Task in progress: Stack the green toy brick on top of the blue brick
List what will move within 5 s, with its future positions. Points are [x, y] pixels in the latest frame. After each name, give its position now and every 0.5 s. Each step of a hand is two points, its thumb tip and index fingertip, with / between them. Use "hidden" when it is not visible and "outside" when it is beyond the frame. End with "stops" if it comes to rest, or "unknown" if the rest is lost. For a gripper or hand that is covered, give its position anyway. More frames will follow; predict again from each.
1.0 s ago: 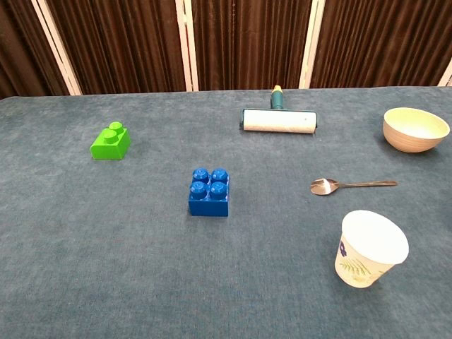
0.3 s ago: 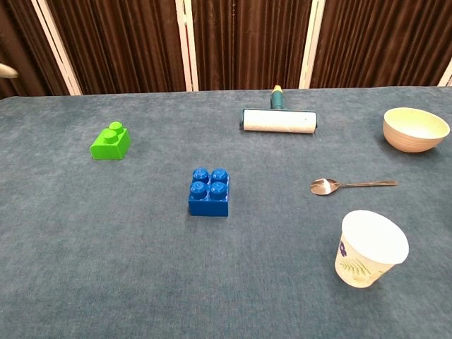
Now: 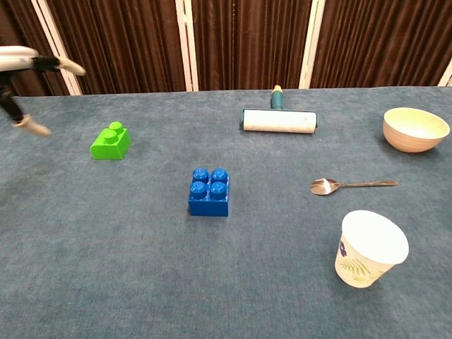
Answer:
green toy brick: [111, 142] [111, 142] [111, 142] [112, 145] [156, 134] [192, 151] [203, 171] [206, 172] [206, 179] stops
five-fingered robot hand: [49, 133]/[85, 72] [90, 140]/[116, 93] [104, 154]/[126, 118] [109, 154]/[121, 126] [148, 147]/[168, 111] [184, 167]/[208, 128] [196, 186]/[217, 148] [202, 188]/[220, 150] [203, 194]/[220, 157] [196, 179]/[229, 123] [141, 140]/[180, 62]

